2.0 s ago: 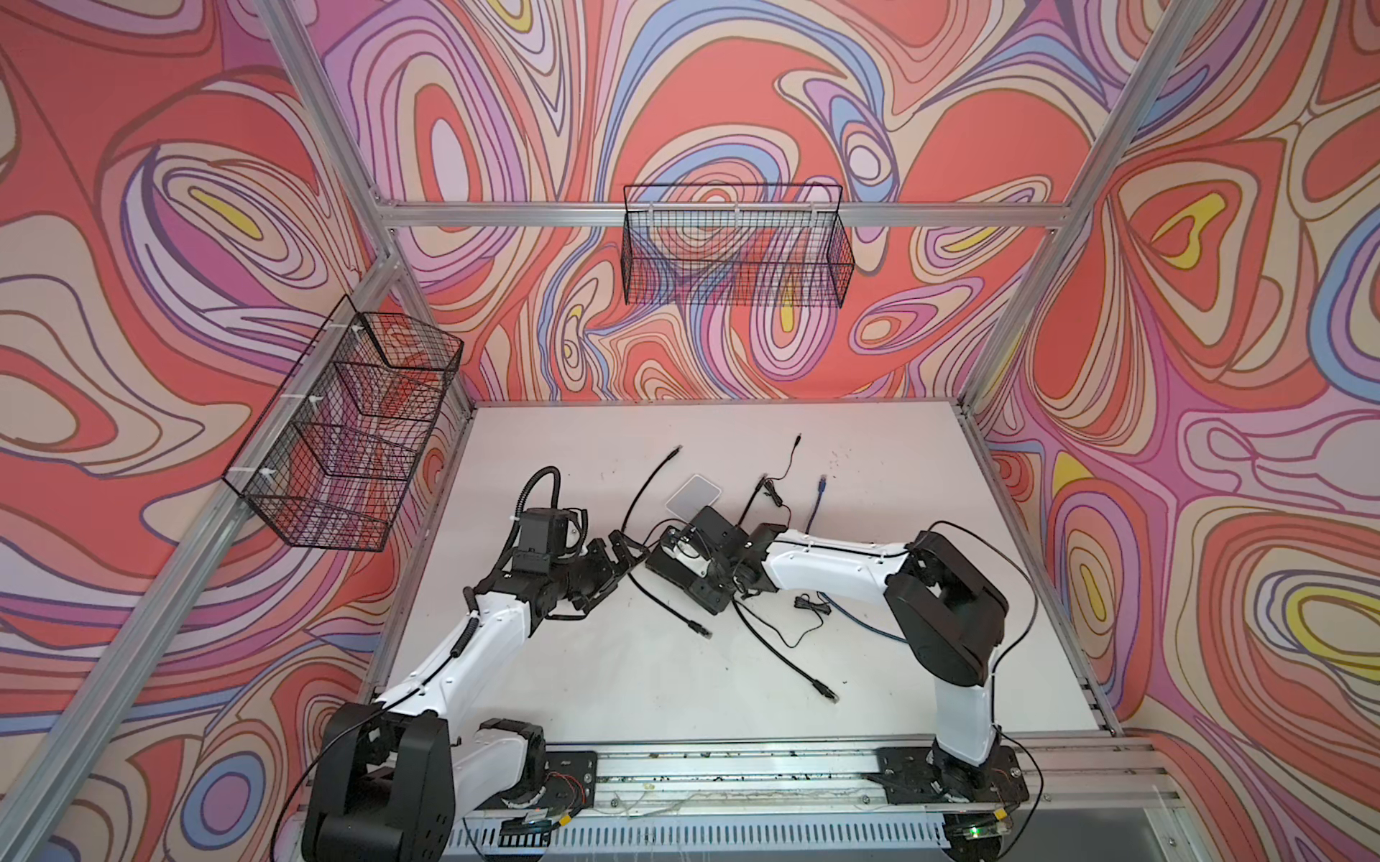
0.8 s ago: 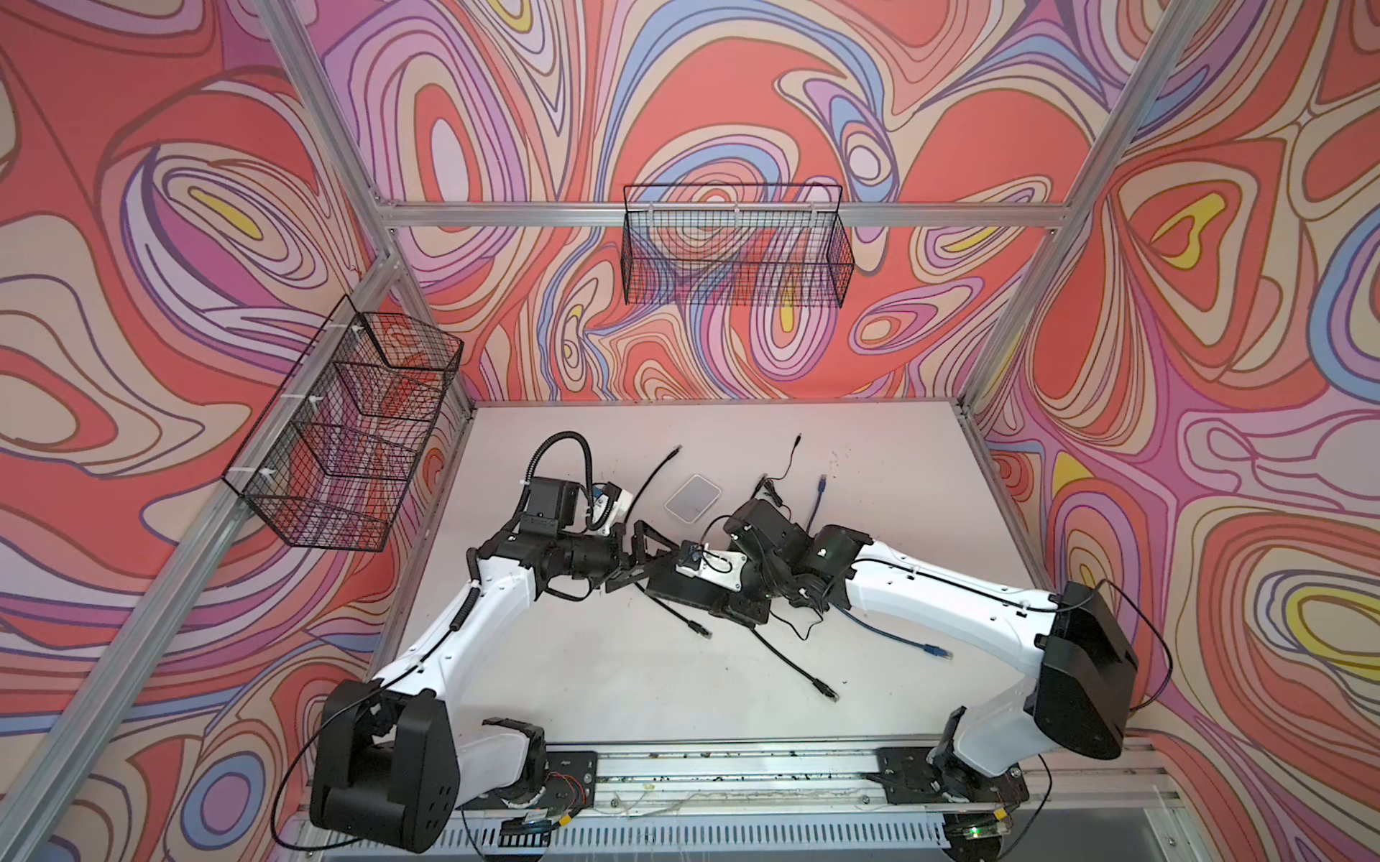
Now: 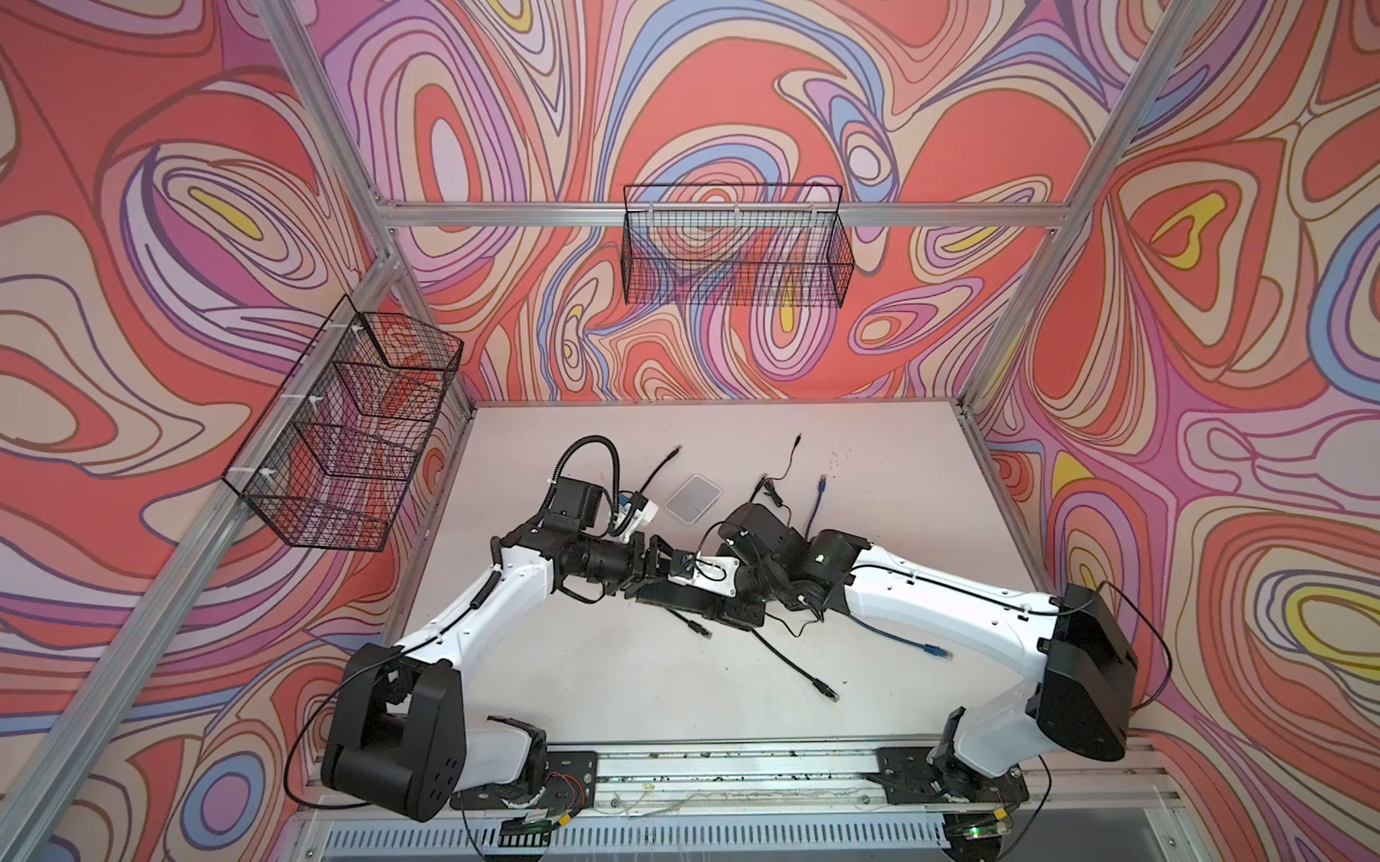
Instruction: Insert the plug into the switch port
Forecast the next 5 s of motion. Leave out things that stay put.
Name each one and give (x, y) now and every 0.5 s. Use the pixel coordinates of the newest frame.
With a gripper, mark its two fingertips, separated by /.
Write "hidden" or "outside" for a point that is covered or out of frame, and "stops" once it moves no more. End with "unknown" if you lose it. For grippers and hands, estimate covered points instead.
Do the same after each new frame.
black network switch: (701, 597) (699, 590) (699, 590) (698, 590) (697, 587) (696, 584) (693, 578) (691, 572) (690, 569) (690, 547) (690, 505)
robot's left gripper: (676, 583)/(692, 571) (679, 580)/(693, 570) (679, 583)/(692, 573) (678, 582)/(692, 574) (679, 582)/(692, 573) (682, 580)/(694, 572) (687, 579)/(694, 575) (688, 577)/(695, 572) (690, 573)/(698, 567) (691, 555)/(699, 548) (692, 504)/(700, 496)
robot's right gripper: (706, 616)/(711, 575) (704, 609)/(709, 567) (705, 609)/(709, 567) (704, 607)/(709, 566) (704, 606)/(708, 564) (703, 606)/(707, 564) (704, 605)/(709, 564) (693, 596)/(709, 543) (741, 565)/(783, 524) (753, 575)/(788, 554) (728, 610)/(758, 591)

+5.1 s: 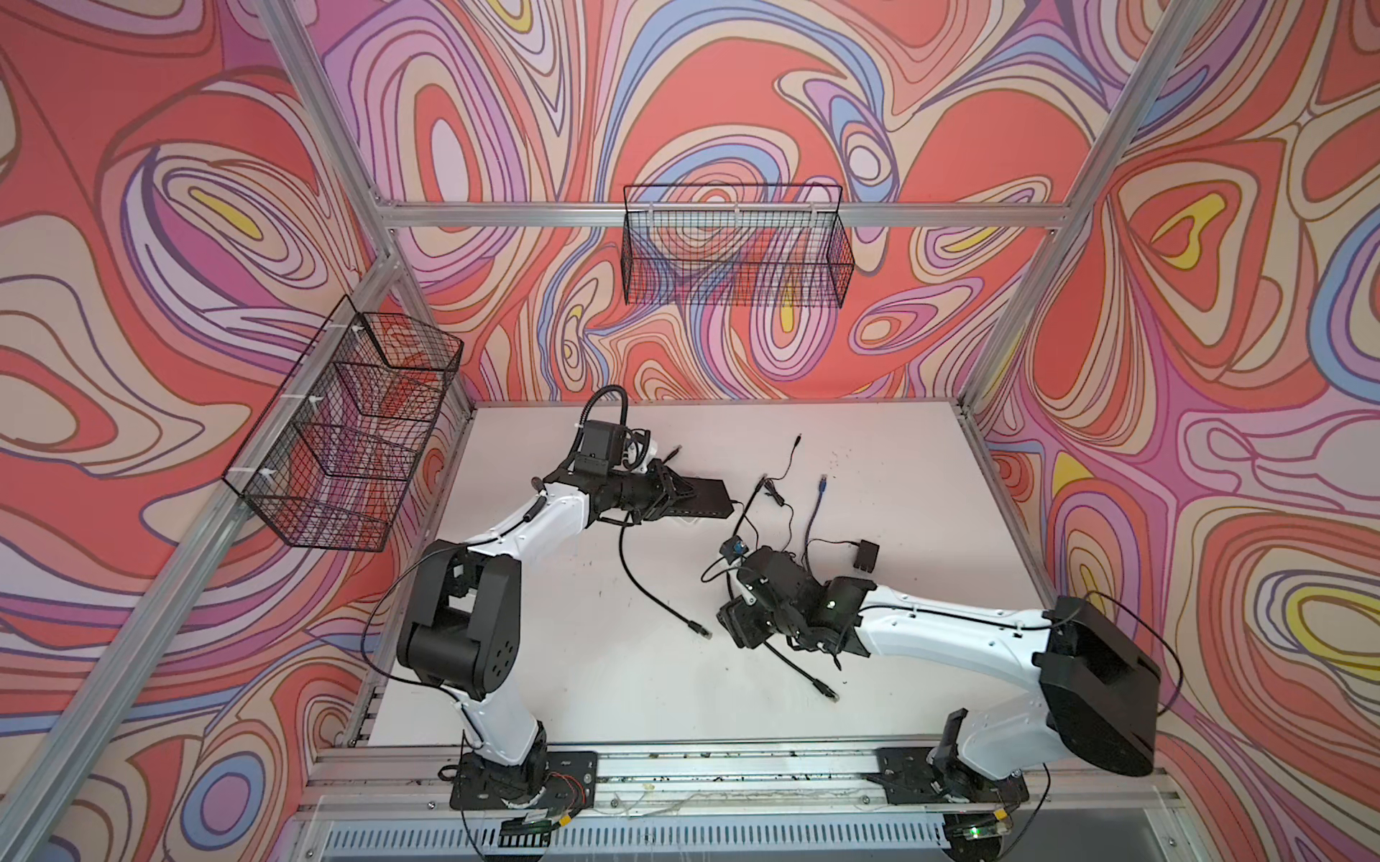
black network switch: (690, 496) (681, 478) (671, 474) (668, 472) (664, 471) (662, 470) (651, 459) stops
black ethernet cable: (625, 547) (625, 547) (625, 547) (643, 562) (651, 571) (655, 573) (659, 573) (658, 573) (673, 592) (718, 626) (737, 640)
black ethernet cable: (735, 601) (735, 601) (735, 601) (735, 601) (735, 601) (735, 601) (735, 601) (735, 601) (744, 601) (763, 598) (773, 599)
robot's left gripper: (691, 499)/(698, 491) (683, 481)/(690, 473) (672, 477)/(678, 468) (668, 476)/(674, 467) (666, 476)/(672, 467) (661, 472)/(668, 463) (651, 463)/(656, 453) (639, 460)/(644, 450) stops
robot's right gripper: (719, 618)/(748, 597) (676, 631)/(704, 608) (679, 627)/(689, 618) (711, 646)/(714, 643) (740, 663)/(747, 656) (729, 639)/(761, 619) (646, 583)/(668, 570) (647, 561)/(664, 553) (650, 570)/(651, 569) (689, 607)/(690, 607) (703, 631)/(723, 615)

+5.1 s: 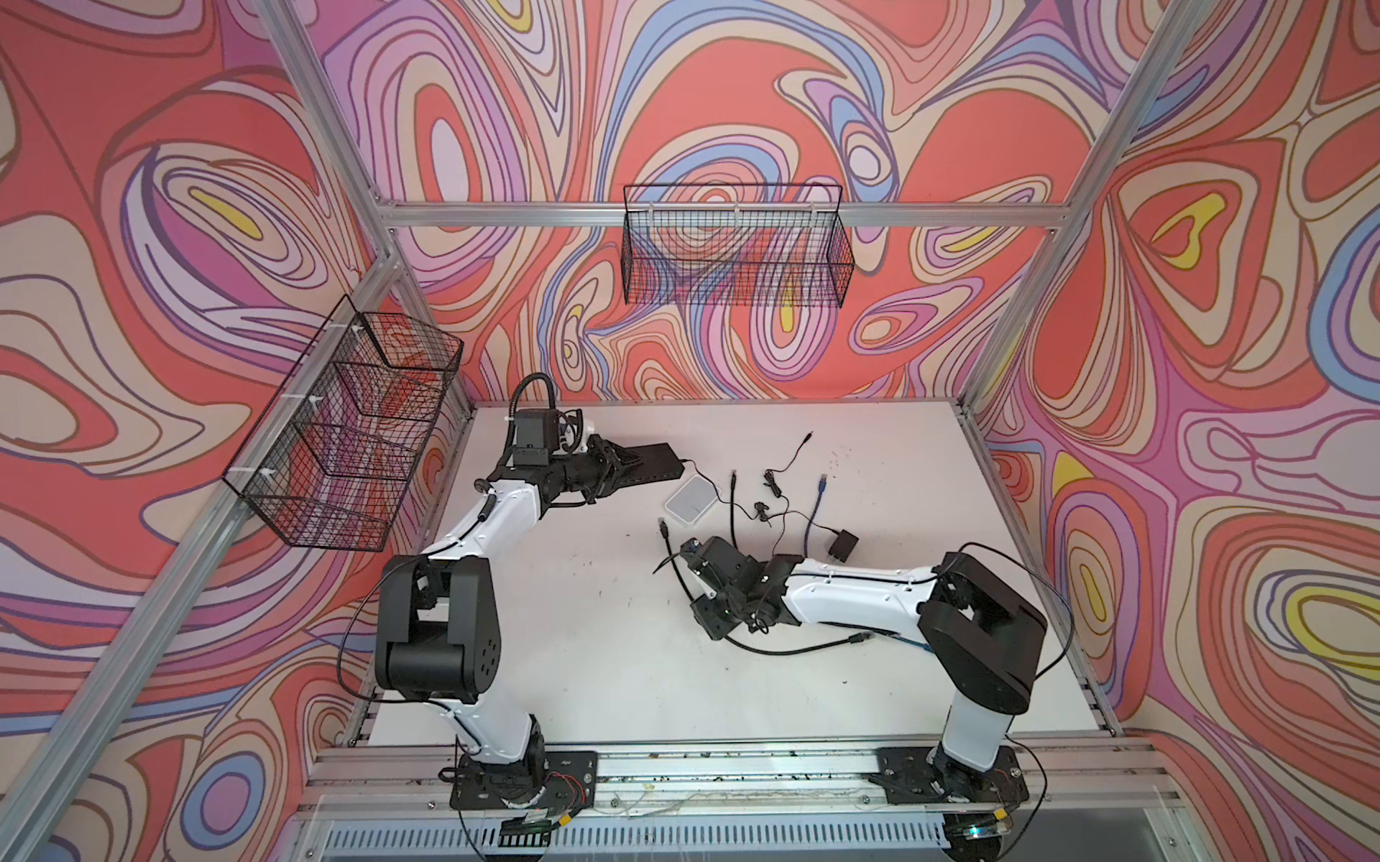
black ethernet cable: (740, 642) (736, 635) (733, 628) (731, 623) (731, 623) (731, 623) (738, 631) (760, 654) (765, 657) (753, 654) (739, 650)
robot's right gripper: (697, 618)/(718, 602) (679, 573)/(698, 562) (665, 550)/(682, 541) (666, 538)/(682, 532) (663, 526)/(677, 522) (666, 519)/(677, 517) (669, 520)/(671, 519) (680, 545)/(681, 545) (684, 545)/(685, 545) (668, 523)/(669, 523) (661, 519)/(662, 519)

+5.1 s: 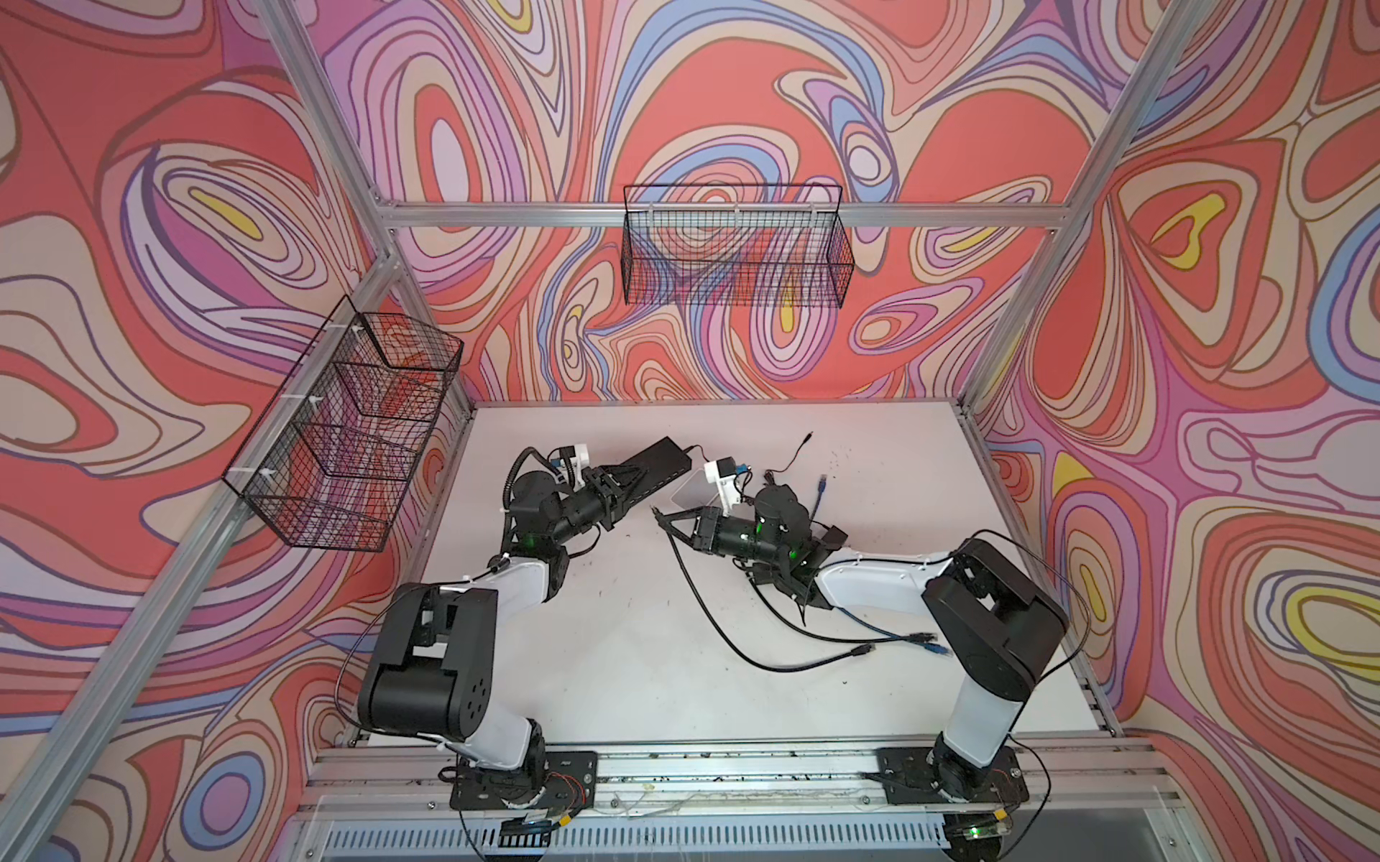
black ethernet cable: (735, 649) (731, 642) (727, 636) (727, 636) (725, 636) (723, 632) (722, 628) (721, 621) (720, 614) (724, 624) (733, 643)
robot's right gripper: (660, 520)/(661, 520) (660, 511)/(661, 511) (659, 504)/(659, 504) (659, 505)/(659, 505) (655, 505)/(656, 505) (656, 504)/(657, 505) (653, 496)/(653, 497) (648, 492)/(649, 493) (641, 489)/(642, 489) (643, 489)/(643, 490) (669, 521)/(676, 523)

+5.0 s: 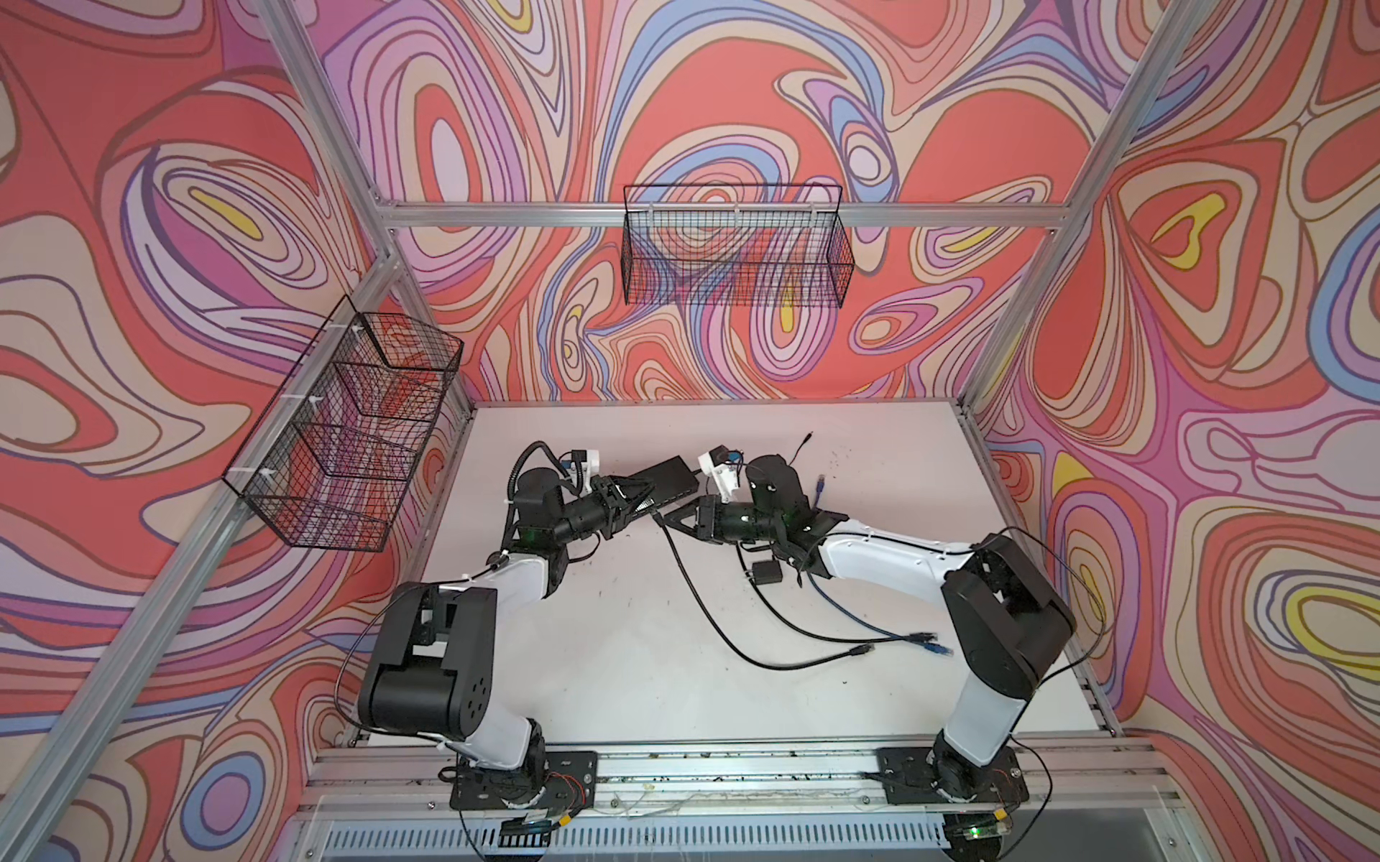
black network switch: (658, 485) (660, 464) (662, 452) (662, 450) (662, 449) (663, 434) stops
black ethernet cable: (733, 644) (729, 630) (722, 620) (720, 618) (718, 615) stops
robot's left gripper: (653, 492)/(655, 484) (655, 468)/(657, 460) (656, 462)/(658, 453) (656, 457)/(659, 449) (656, 454)/(658, 446) (657, 435)/(659, 427) stops
robot's right gripper: (666, 519)/(672, 521) (715, 537)/(727, 538) (726, 570)/(738, 571) (731, 571)/(743, 572) (752, 563)/(764, 565) (732, 524)/(746, 525) (729, 525)/(743, 526) (722, 519)/(735, 520) (725, 517)/(731, 517) (723, 515)/(725, 515) (722, 548)/(724, 548)

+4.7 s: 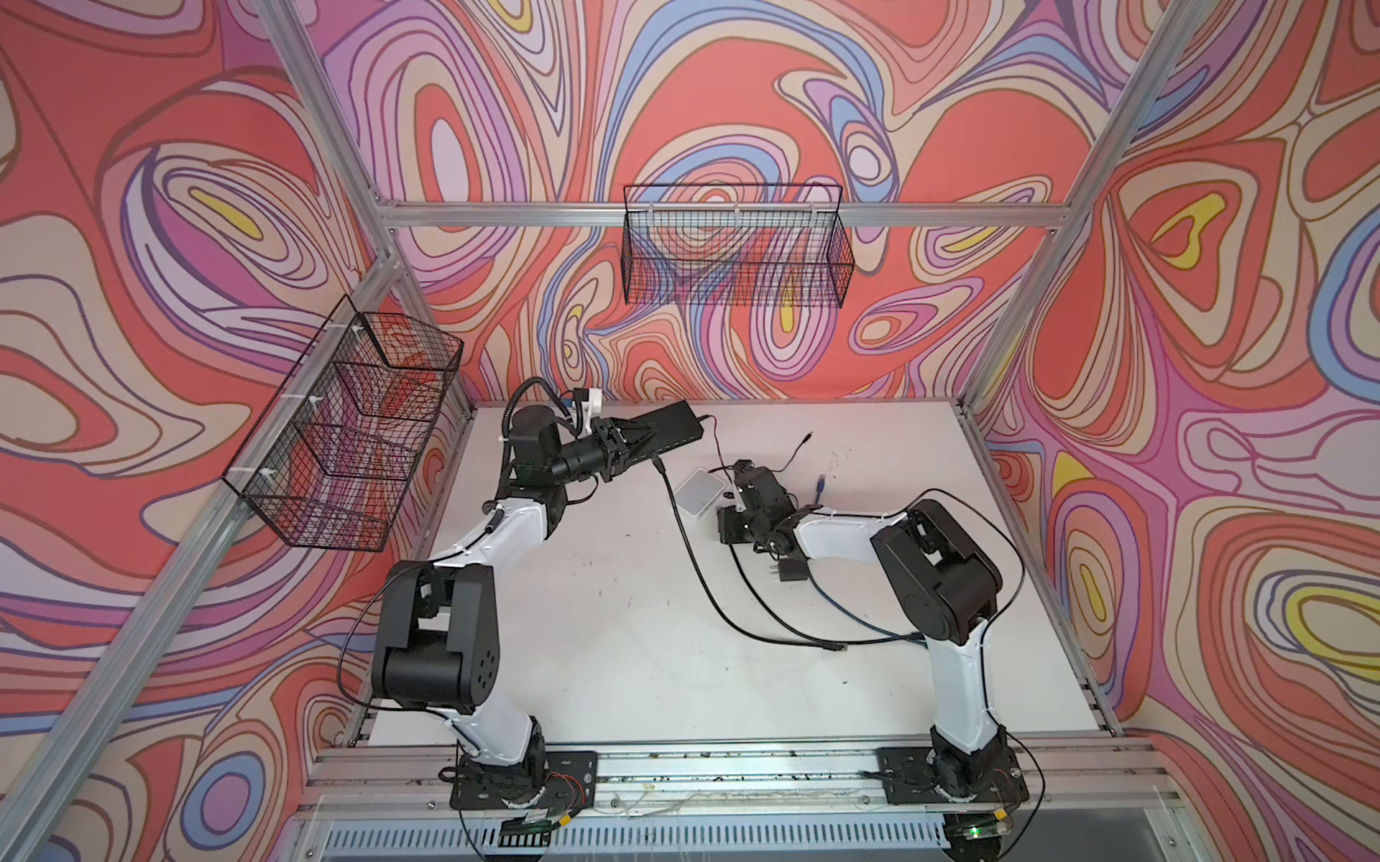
black network switch: (662, 431) (660, 439) (660, 442) (662, 446) (668, 454) stops
black ethernet cable: (787, 625) (795, 639) (792, 643) (783, 636) (771, 626) (766, 623) (764, 621) stops
robot's left gripper: (656, 436)/(658, 428) (656, 444)/(658, 436) (656, 450)/(657, 442) (657, 453)/(658, 445) (664, 461)/(664, 455) stops
robot's right gripper: (720, 524)/(722, 523) (714, 547)/(716, 547) (712, 532)/(713, 532) (707, 521)/(708, 521) (700, 503)/(700, 503) (696, 499)/(696, 499) stops

